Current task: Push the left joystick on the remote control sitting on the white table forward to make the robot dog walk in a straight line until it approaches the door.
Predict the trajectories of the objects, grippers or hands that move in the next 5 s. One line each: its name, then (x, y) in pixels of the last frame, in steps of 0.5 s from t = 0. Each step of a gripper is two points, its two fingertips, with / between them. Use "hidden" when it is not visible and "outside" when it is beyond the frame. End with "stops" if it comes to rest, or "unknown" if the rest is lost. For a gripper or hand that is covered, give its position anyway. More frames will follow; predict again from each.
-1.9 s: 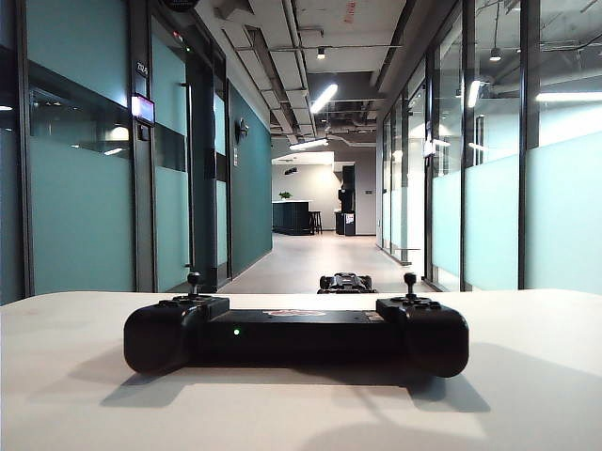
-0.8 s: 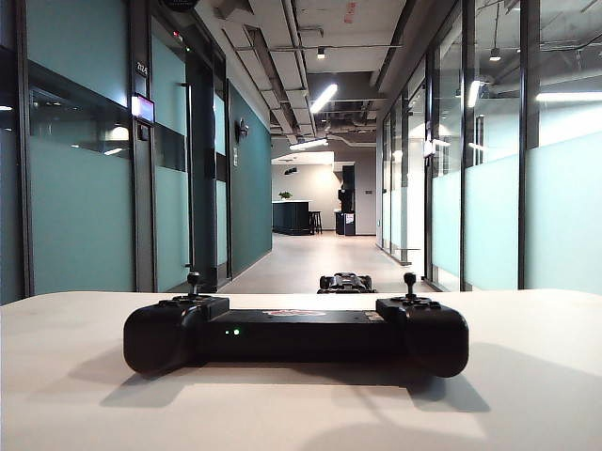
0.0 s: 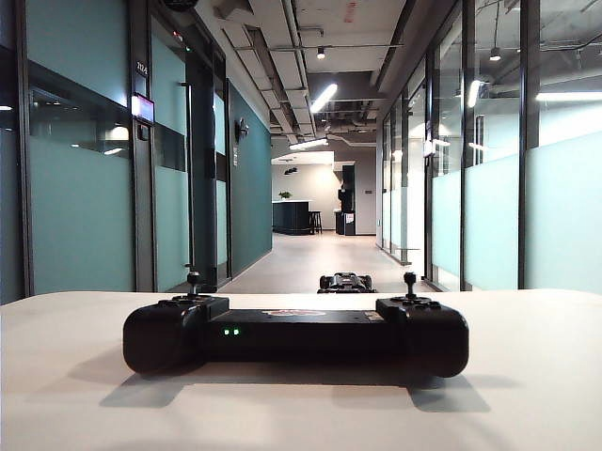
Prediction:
robot's left gripper: outside outside (71, 25)/(71, 25) (144, 57)/(144, 57) (179, 72)/(179, 72) (184, 117)/(184, 117) (156, 97)/(156, 97) (145, 107)/(145, 107) (145, 107)/(145, 107) (146, 106)/(146, 106) (149, 122)/(149, 122)
robot's right gripper: outside outside outside (565, 28)/(567, 29) (467, 111)/(470, 112) (441, 171)/(444, 171) (395, 246)/(464, 253) (402, 301)/(492, 307) (381, 339)/(469, 345) (374, 346)/(446, 352) (390, 349)/(448, 355)

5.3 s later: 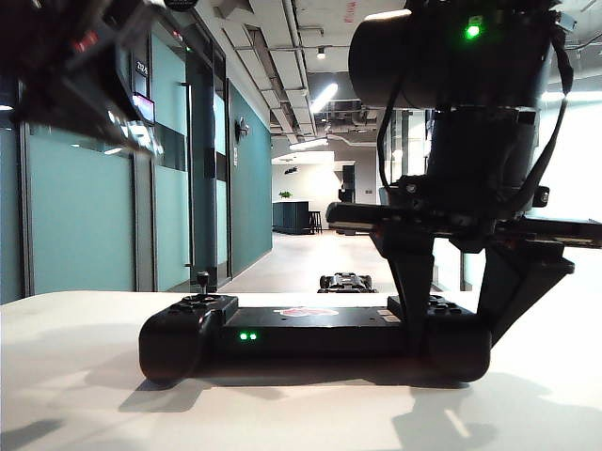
robot dog: (345, 285) (345, 285) (345, 285) (345, 285) (345, 284) (345, 282) (344, 277) (346, 270) (347, 265) (347, 258) (348, 254)
robot's left gripper: (160, 155)/(160, 155) (197, 237)/(197, 237) (209, 285)/(209, 285) (222, 283)/(222, 283) (226, 292)/(226, 292) (230, 290)/(230, 290) (231, 290)/(231, 290) (231, 290)/(231, 290) (231, 290)/(231, 290) (231, 290)/(231, 290) (217, 208)/(217, 208)

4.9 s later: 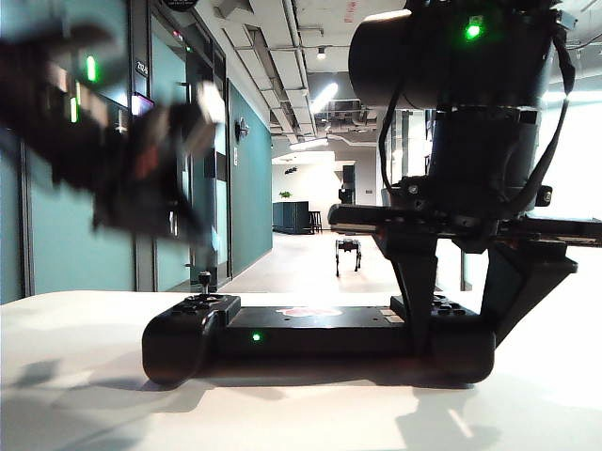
robot's left gripper: (223, 265)/(223, 265) (170, 75)/(170, 75) outside outside outside outside outside outside outside outside outside
robot's right gripper: (420, 356)/(479, 359) (418, 356)/(480, 359) (433, 344)/(516, 344) (468, 198)/(469, 198) (475, 76)/(477, 77) (474, 53)/(476, 54) stops

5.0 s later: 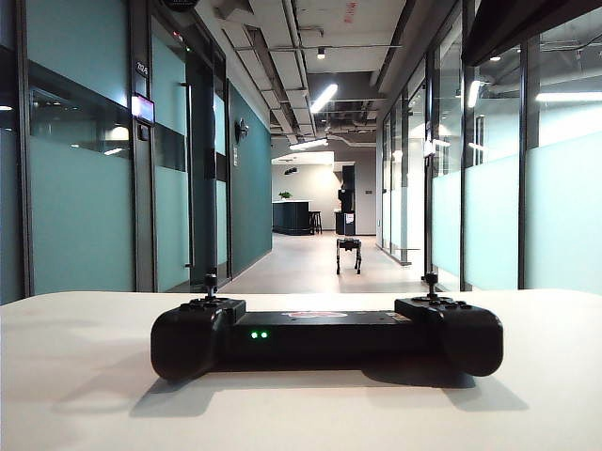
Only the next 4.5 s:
robot's right gripper: (475, 54)/(477, 55) (475, 54)/(477, 55) (475, 54)/(477, 55) (475, 54)/(477, 55) (474, 55)/(477, 56) (586, 6)/(589, 6) outside outside outside outside

